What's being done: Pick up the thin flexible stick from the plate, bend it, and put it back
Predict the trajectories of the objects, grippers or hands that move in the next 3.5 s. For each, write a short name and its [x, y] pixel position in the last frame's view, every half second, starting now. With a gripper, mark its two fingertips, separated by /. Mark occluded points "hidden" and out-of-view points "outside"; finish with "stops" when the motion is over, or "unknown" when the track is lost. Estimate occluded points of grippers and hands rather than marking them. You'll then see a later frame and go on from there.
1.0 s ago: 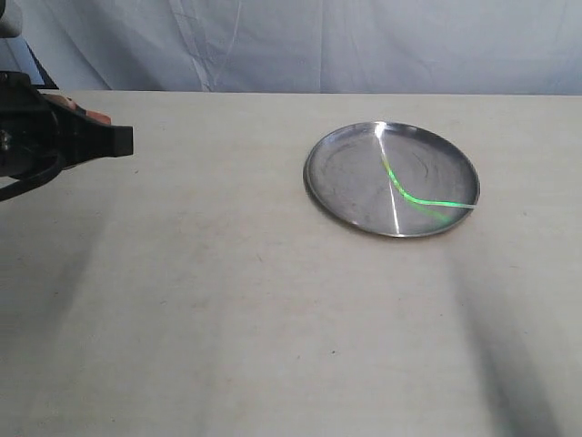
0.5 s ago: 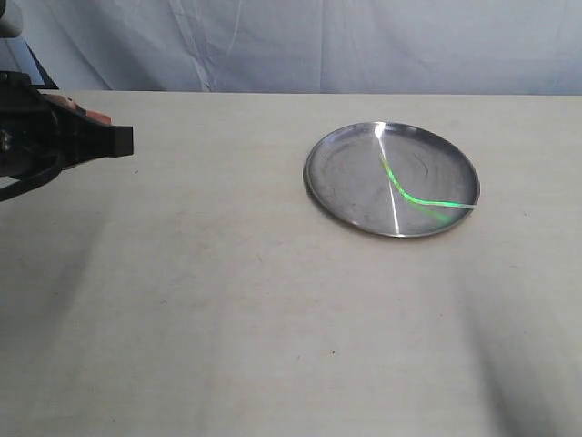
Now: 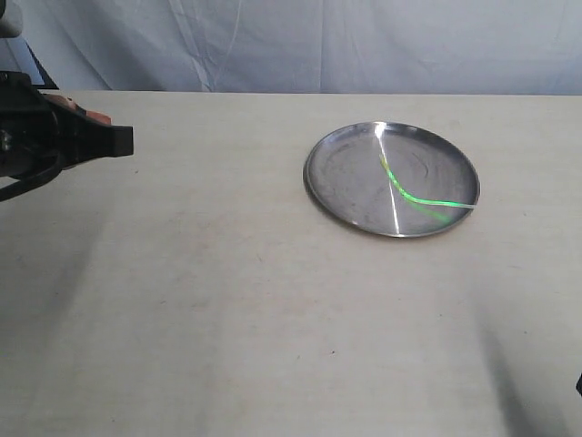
robot's left gripper: [104, 125]/[105, 125] [97, 130]/[98, 131] outside outside outside outside stops

